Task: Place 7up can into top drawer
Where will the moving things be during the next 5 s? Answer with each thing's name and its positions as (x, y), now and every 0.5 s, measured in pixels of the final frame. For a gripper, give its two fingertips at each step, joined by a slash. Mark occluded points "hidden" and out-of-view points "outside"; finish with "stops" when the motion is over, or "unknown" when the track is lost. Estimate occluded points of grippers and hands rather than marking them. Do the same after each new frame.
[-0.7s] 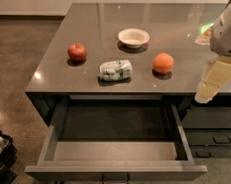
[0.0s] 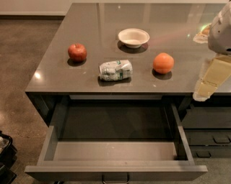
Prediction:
silver and green 7up can: (115, 70) (115, 70) (115, 70) (115, 70) (115, 70) (116, 71) (117, 73) (117, 74) (118, 75) (120, 75) (133, 82)
robot gripper: (195, 39)/(200, 98) (162, 35)/(167, 88) (129, 32)/(135, 78) (115, 40)/(122, 82) (102, 47)/(109, 86) (100, 56)/(107, 91) (100, 63)/(106, 92) (100, 67)/(104, 89) (99, 71)/(103, 86) (100, 75)/(104, 88) (109, 78)/(112, 94)

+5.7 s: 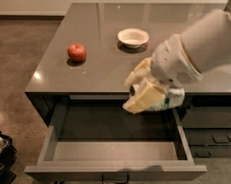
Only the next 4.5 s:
silver and green 7up can: (157, 96) (152, 115) (145, 122) (140, 124) (140, 127) (139, 130) (141, 133) (144, 136) (149, 141) (149, 140)
robot gripper: (127, 84)/(127, 107) (128, 101)/(126, 121) (127, 107)/(123, 124) (125, 109)/(121, 125) (125, 112)/(120, 127) (125, 115)/(120, 130) (127, 118)/(122, 132) (130, 121)/(125, 134) (136, 125)/(131, 137) (136, 125)/(130, 137)

